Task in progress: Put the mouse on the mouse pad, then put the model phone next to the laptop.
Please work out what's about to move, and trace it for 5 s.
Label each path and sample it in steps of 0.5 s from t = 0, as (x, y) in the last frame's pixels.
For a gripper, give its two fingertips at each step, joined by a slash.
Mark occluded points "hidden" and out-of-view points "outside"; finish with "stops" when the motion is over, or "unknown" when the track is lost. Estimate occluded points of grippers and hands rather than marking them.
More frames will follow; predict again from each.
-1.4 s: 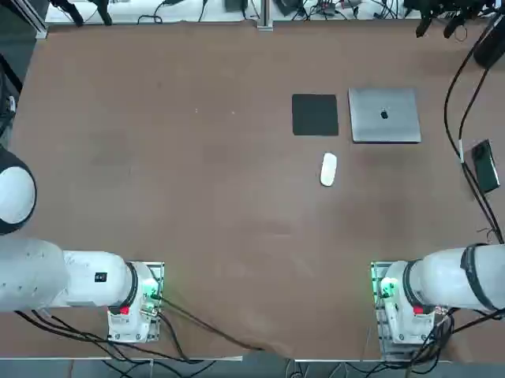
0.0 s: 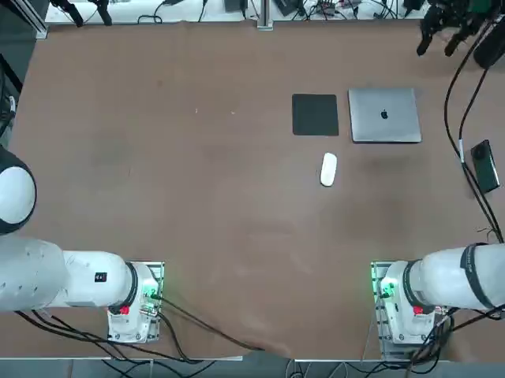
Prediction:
right gripper: (419, 54)/(448, 55) (395, 86)/(421, 88) (370, 118)/(394, 122) (346, 150)/(367, 155) (328, 149)/(347, 158) (323, 159)/(342, 169) (322, 160)/(340, 169) (320, 161)/(339, 170) (320, 163)/(339, 171) stops

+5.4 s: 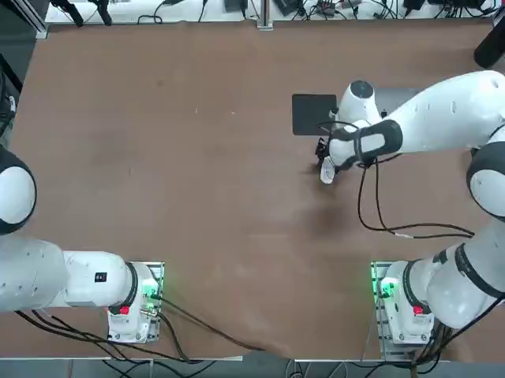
white computer mouse: (328, 168) (330, 138) (329, 111) (324, 104) (320, 105) stops
right gripper: (319, 164)/(336, 170) (320, 136)/(339, 139) (320, 109)/(338, 112) (315, 101)/(332, 104) (311, 102)/(328, 104) (307, 103)/(327, 105) (306, 100)/(327, 102) (325, 84)/(346, 86) (363, 57)/(385, 61) (429, 67)/(454, 71) (471, 85)/(497, 88)

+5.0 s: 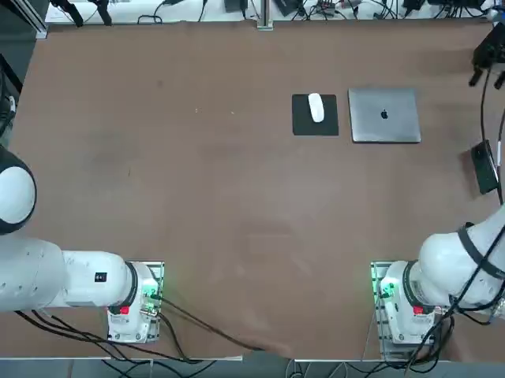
dark green model phone: (485, 166) (485, 166) (485, 166) (485, 166) (488, 166) (490, 164) (484, 141) (465, 118) (441, 113) (437, 112) (434, 113)
right gripper: (471, 85)/(497, 88) (486, 126)/(503, 131) (480, 145)/(501, 152) (480, 156)/(498, 163) (483, 160)/(495, 166) (485, 160)/(493, 164) (479, 139)/(486, 143) (461, 119)/(466, 122) (436, 117)/(441, 120) (431, 117)/(436, 119) (428, 117)/(433, 120)

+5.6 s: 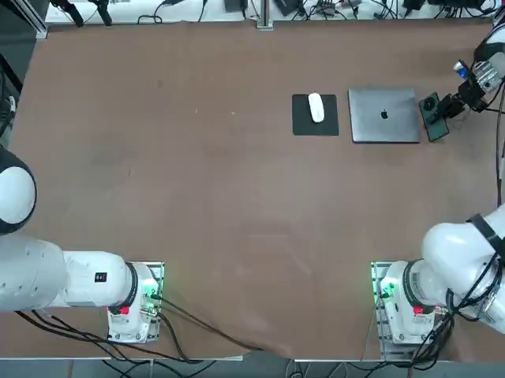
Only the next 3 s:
right gripper: (428, 120)/(433, 122) (446, 115)/(458, 117) (479, 98)/(496, 96) (455, 66)/(476, 66) (439, 45)/(462, 46) (430, 35)/(455, 36) (421, 25)/(448, 26)

